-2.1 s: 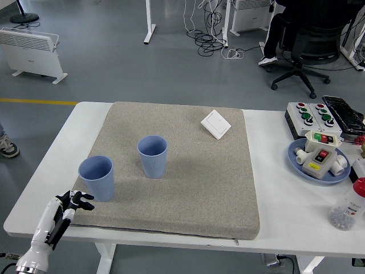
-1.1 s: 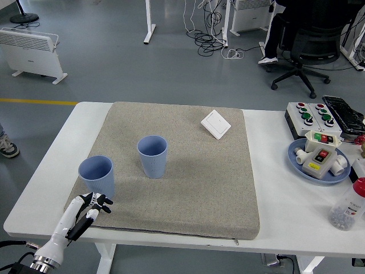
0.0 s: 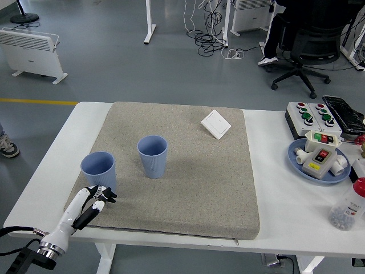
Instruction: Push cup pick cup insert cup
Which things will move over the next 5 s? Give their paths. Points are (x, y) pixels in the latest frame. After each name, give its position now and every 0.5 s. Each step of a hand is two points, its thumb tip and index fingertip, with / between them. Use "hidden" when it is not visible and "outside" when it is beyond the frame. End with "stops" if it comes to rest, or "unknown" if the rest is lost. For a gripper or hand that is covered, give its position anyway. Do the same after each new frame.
blue ribbed plastic cup: (100, 174) (103, 165) (106, 157) (108, 150) (108, 145) (108, 145) (108, 143) (108, 141) stops
white and black robot hand: (109, 190)/(116, 196) (115, 180)/(121, 187) (120, 170)/(125, 176) (123, 160)/(128, 167) (124, 155)/(127, 162) (125, 158)/(128, 166) (125, 155)/(127, 163) (123, 150)/(126, 157) (122, 149)/(125, 156) (119, 133)/(122, 138) (136, 101)/(136, 93)

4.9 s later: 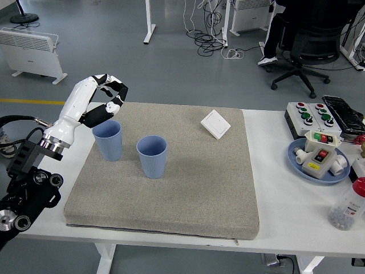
blue ribbed plastic cup: (153, 156) (153, 156) (153, 156) (152, 156) (150, 157) (151, 157) (151, 141) (134, 111) (111, 104) (105, 111) (102, 115)
white and black robot hand: (125, 91)/(126, 88) (178, 140)/(173, 110) (173, 164)/(170, 131) (165, 166)/(166, 136) (160, 165)/(164, 142) (161, 164)/(165, 142) (161, 148)/(165, 125) (145, 118)/(148, 93) (123, 110)/(124, 85) (117, 115)/(117, 92) (115, 118)/(115, 96)

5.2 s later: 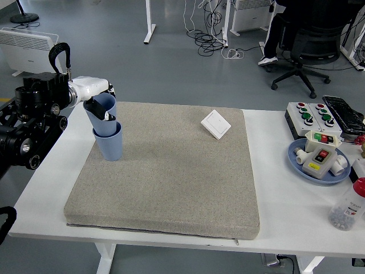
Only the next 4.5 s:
blue ribbed plastic cup: (102, 115) (107, 135) stops
white and black robot hand: (115, 119)/(115, 96) (119, 116)/(117, 91) (119, 92)/(112, 70) (80, 65)/(88, 62) (53, 111)/(67, 107) (40, 142)/(57, 138) (41, 142)/(57, 138) (42, 142)/(59, 138) (41, 142)/(58, 138) (38, 142)/(54, 138)

